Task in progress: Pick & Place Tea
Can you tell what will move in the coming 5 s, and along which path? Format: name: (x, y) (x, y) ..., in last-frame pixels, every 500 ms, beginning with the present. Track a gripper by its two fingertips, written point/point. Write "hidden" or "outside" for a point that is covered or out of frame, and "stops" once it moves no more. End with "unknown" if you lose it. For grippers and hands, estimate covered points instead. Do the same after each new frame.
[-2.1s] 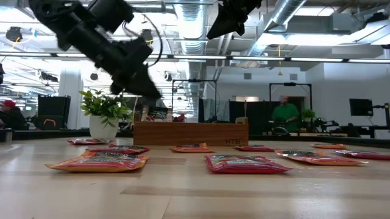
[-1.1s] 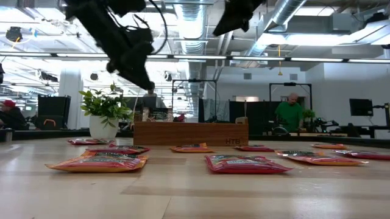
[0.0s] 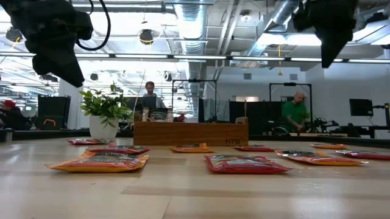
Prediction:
orange tea packet: (330, 146) (330, 146) (330, 146) (330, 146) (331, 146) (336, 145) (336, 145) (328, 141) (318, 131) (298, 106) (255, 75)
robot's left gripper: (81, 86)/(82, 82) (81, 87)/(82, 83) (81, 87)/(83, 83) (80, 87)/(82, 84) (80, 88)/(81, 84) (79, 88)/(81, 84) (78, 88)/(80, 84) (79, 87)/(81, 83) (85, 82)/(86, 77) (90, 77)/(91, 71) (111, 54)/(112, 46)
robot's right gripper: (325, 69)/(325, 69) (319, 89)/(321, 90) (323, 117)/(329, 116) (330, 136)/(334, 135) (320, 141)/(324, 139) (338, 151)/(341, 148) (338, 151)/(339, 150) (329, 143)/(329, 143) (330, 126)/(330, 126) (303, 94)/(303, 94) (265, 63)/(265, 63)

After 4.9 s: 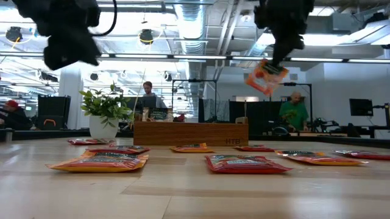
orange tea packet: (266, 77) (212, 68) (197, 59) (188, 54) (188, 54) (188, 54) (188, 54) (188, 54) (189, 56) (194, 65) (199, 83)
robot's left gripper: (100, 63)/(102, 55) (144, 23)/(145, 15) (169, 19)/(170, 12) (185, 35)/(187, 30) (184, 34)/(187, 30) (187, 38)/(190, 35) (188, 40)/(191, 36) (194, 37)/(194, 37) (192, 40)/(192, 40) (190, 51)/(190, 51) (202, 67)/(202, 67)
robot's right gripper: (274, 67)/(274, 67) (221, 58)/(221, 58) (195, 45)/(195, 45) (197, 45)/(197, 45) (197, 45)/(197, 45) (197, 45)/(197, 45) (197, 45)/(197, 45) (197, 45)/(197, 45) (201, 48)/(201, 48) (228, 34)/(228, 34) (238, 11)/(238, 11)

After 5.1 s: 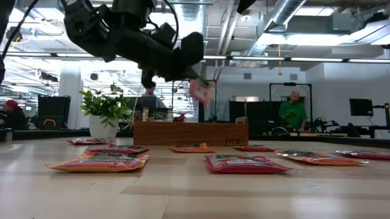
orange tea packet: (200, 92) (196, 107) (195, 106) (194, 107) (193, 110) (193, 113) (193, 113) (193, 113) (191, 118) (189, 127) (189, 127)
robot's left gripper: (197, 73)/(197, 73) (194, 90)/(194, 90) (190, 89)/(190, 89) (189, 91)/(189, 91) (189, 95)/(189, 95) (191, 98)/(191, 98) (190, 98)/(190, 98) (190, 98)/(190, 98) (189, 99)/(192, 97) (187, 76)/(192, 73) (166, 44)/(169, 36)
robot's right gripper: (239, 13)/(239, 13) (238, 15)/(238, 15) (236, 14)/(236, 14) (255, 7)/(255, 7) (255, 6)/(255, 6) (255, 7)/(255, 7) (255, 7)/(255, 7) (255, 7)/(255, 7) (255, 6)/(255, 6) (255, 6)/(255, 6) (259, 13)/(259, 13)

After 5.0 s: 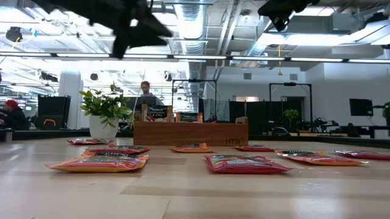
orange tea packet: (101, 162) (101, 162) (101, 162) (101, 162) (101, 162) (101, 162) (101, 162) (102, 162) (103, 162) (112, 159) (122, 155)
robot's left gripper: (169, 41)/(173, 35) (134, 68)/(137, 56) (119, 84)/(122, 71) (124, 94)/(127, 80) (114, 129)/(115, 123) (118, 131)/(121, 125) (115, 141)/(117, 136) (114, 132)/(115, 127) (103, 157)/(102, 154) (94, 171)/(94, 171) (107, 155)/(107, 155)
robot's right gripper: (258, 13)/(258, 13) (260, 13)/(260, 13) (261, 15)/(261, 15) (264, 18)/(264, 18) (265, 20)/(265, 20) (267, 22)/(267, 22) stops

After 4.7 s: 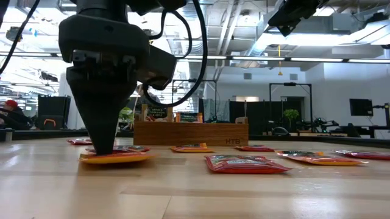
orange tea packet: (116, 158) (126, 153) (145, 108) (172, 81) (197, 85) (194, 97) (191, 109) (191, 118) (191, 122) (191, 124) (191, 127)
robot's left gripper: (99, 163)/(100, 163) (116, 141)/(116, 141) (125, 86)/(125, 86) (172, 57)/(172, 57) (193, 72)/(193, 72) (187, 83)/(187, 83) (187, 96)/(187, 96) (186, 104)/(186, 104) (188, 111)/(188, 111) (188, 110)/(188, 110) (187, 106)/(187, 108)

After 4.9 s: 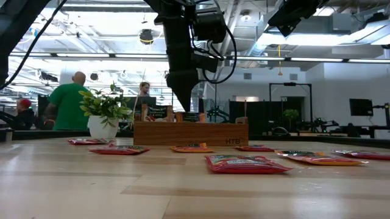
orange tea packet: (192, 148) (192, 148) (192, 148) (192, 148) (192, 148) (193, 147) (196, 137) (202, 115) (208, 92) (189, 95) (193, 103)
robot's left gripper: (188, 109)/(188, 111) (199, 78)/(201, 74) (200, 113)/(201, 113) (202, 134)/(205, 134) (196, 136)/(199, 136) (182, 148)/(184, 149) (186, 149)/(187, 149) (193, 134)/(193, 134) (200, 84)/(200, 84) (184, 83)/(184, 83) (191, 91)/(191, 91)

